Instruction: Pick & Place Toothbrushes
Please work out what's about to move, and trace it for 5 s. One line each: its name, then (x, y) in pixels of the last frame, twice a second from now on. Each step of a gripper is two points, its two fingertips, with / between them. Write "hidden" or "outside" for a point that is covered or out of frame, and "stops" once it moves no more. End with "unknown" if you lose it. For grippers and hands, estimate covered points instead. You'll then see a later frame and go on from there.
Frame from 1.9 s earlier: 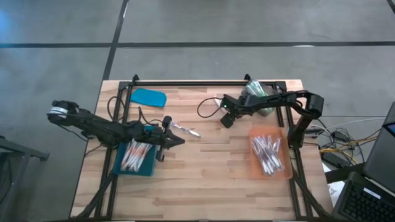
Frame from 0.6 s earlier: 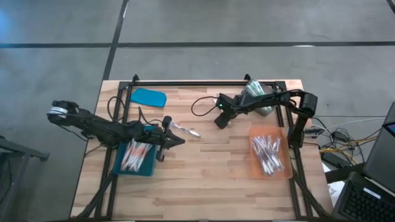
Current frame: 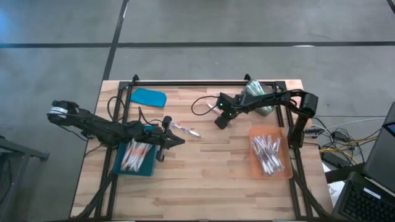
orange wrapped toothbrush: (220, 114) (221, 132) (223, 150) (221, 162) (217, 160) (214, 160) (214, 160) (213, 160) (210, 155) (207, 148) (204, 142)
robot's left gripper: (185, 141)/(185, 142) (185, 141)/(185, 143) (185, 141)/(185, 143) (186, 143)/(185, 144) (188, 150)/(188, 151) (195, 159)/(195, 161) (206, 169)/(205, 171) (208, 172)/(208, 172) (207, 172)/(207, 172) (207, 170)/(207, 170) (199, 156)/(199, 157)
robot's right gripper: (223, 120)/(223, 119) (225, 129)/(225, 129) (228, 153)/(228, 153) (227, 160)/(227, 160) (222, 154)/(222, 154) (218, 154)/(218, 154) (217, 155)/(217, 155) (217, 154)/(217, 154) (217, 154)/(217, 154) (217, 155)/(217, 155) (219, 160)/(219, 156)

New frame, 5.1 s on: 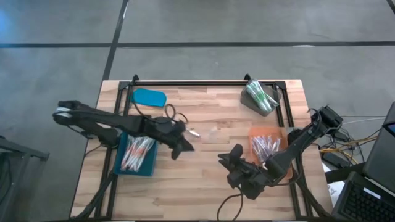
orange wrapped toothbrush: (203, 141) (181, 130) (162, 127) (149, 134) (143, 141) (144, 144) (142, 144) (141, 147) stops
robot's left gripper: (195, 150)/(195, 150) (170, 129)/(170, 130) (157, 138)/(157, 139) (144, 145)/(145, 145) (137, 152)/(137, 152) (136, 156)/(137, 156) (135, 156)/(138, 157) (132, 158)/(139, 160) (133, 157)/(140, 159) (138, 152)/(143, 154) (147, 124)/(151, 127)
robot's right gripper: (219, 160)/(219, 155) (223, 154)/(224, 146) (231, 144)/(235, 136) (232, 145)/(235, 137) (232, 145)/(235, 138) (232, 146)/(235, 137) (232, 145)/(235, 137) (231, 146)/(236, 137) (230, 142)/(234, 135) (220, 141)/(224, 132) (209, 136)/(212, 126)

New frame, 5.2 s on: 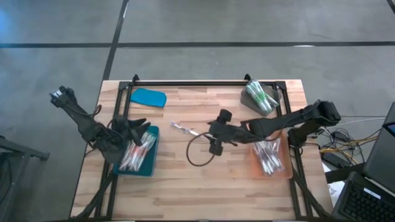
purple wrapped toothbrush: (186, 129) (186, 129) (186, 129) (186, 129) (186, 129) (186, 131) (188, 131) (190, 130) (206, 127) (230, 122) (249, 131)
robot's left gripper: (146, 119)/(150, 123) (164, 127)/(167, 135) (176, 133)/(176, 143) (181, 127)/(182, 137) (179, 127)/(180, 137) (179, 127)/(180, 137) (180, 127)/(180, 137) (180, 128)/(180, 138) (179, 129)/(180, 139) (180, 130)/(180, 139) (178, 137)/(177, 147)
robot's right gripper: (204, 135)/(208, 125) (203, 134)/(206, 123) (197, 132)/(199, 124) (195, 135)/(198, 126) (192, 136)/(194, 129) (193, 135)/(194, 131) (193, 134)/(194, 133) (194, 133)/(194, 133) (208, 127)/(208, 127) (233, 124)/(233, 124) (255, 142)/(256, 141)

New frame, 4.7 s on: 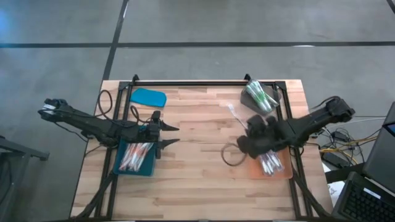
purple wrapped toothbrush: (240, 120) (254, 139) (264, 147) (265, 149) (264, 149) stops
robot's left gripper: (180, 130)/(180, 139) (173, 138)/(171, 148) (162, 136)/(160, 146) (159, 140)/(158, 149) (158, 135)/(157, 144) (159, 130)/(159, 138) stops
robot's right gripper: (245, 129)/(246, 129) (259, 148)/(260, 148) (269, 158)/(270, 158) (271, 159)/(272, 159) (268, 159)/(269, 158) (263, 157)/(269, 154) (249, 146)/(254, 142) (239, 128)/(239, 128) (230, 119)/(230, 119) (239, 115)/(239, 115) (245, 121)/(245, 121)

